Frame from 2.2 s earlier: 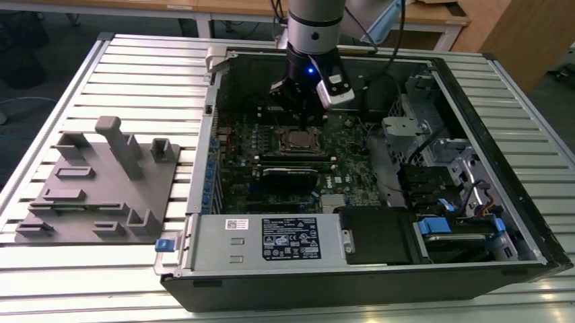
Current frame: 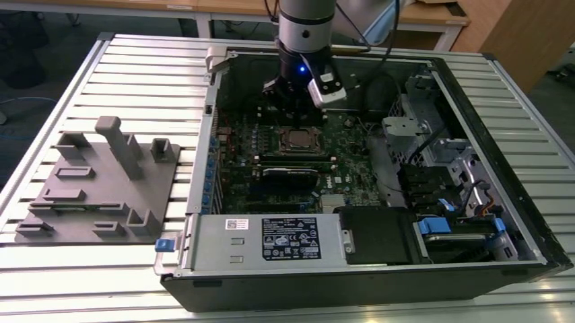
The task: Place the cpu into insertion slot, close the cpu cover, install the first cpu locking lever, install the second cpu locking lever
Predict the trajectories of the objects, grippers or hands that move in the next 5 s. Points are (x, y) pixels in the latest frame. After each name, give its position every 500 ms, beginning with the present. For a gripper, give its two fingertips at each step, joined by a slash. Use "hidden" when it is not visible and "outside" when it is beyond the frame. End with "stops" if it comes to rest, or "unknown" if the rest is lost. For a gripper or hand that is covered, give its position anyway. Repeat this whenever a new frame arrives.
gripper: (296, 132)/(296, 132) (291, 132)/(290, 132) (285, 132)/(285, 132) (283, 132)/(283, 132) (283, 131)/(283, 131) (284, 129)/(283, 129) (282, 129)/(282, 129) (277, 129)/(277, 129) (274, 129)/(274, 129) (273, 129)/(273, 129) (269, 129)/(269, 129)

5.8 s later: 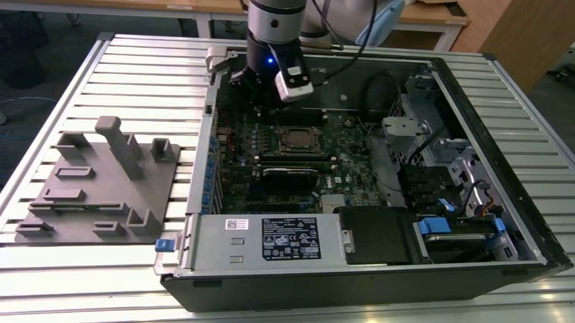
gripper: (265, 128)/(265, 128) (266, 125)/(265, 125) (265, 124)/(265, 124) (265, 122)/(265, 122) (262, 122)/(262, 122) (262, 117)/(262, 117) stops

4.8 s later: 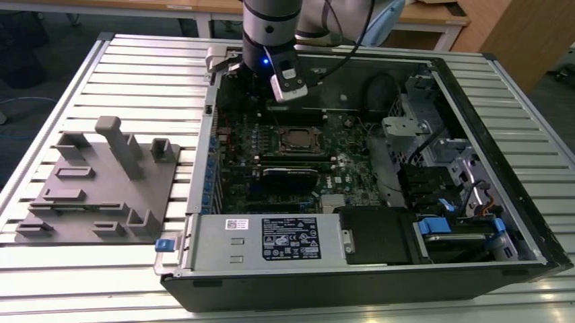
metal cpu locking lever: (275, 118) (275, 118) (275, 118) (275, 118) (275, 118) (275, 118) (276, 117) (279, 116) (281, 115) (286, 116) (292, 118)
gripper: (263, 114)/(263, 114) (263, 113)/(263, 113) (263, 113)/(263, 113) (263, 112)/(263, 112) (263, 112)/(263, 112) (263, 111)/(263, 111) (265, 111)/(265, 111) (271, 111)/(271, 111) (277, 111)/(277, 111) (283, 111)/(283, 111) (283, 111)/(283, 111)

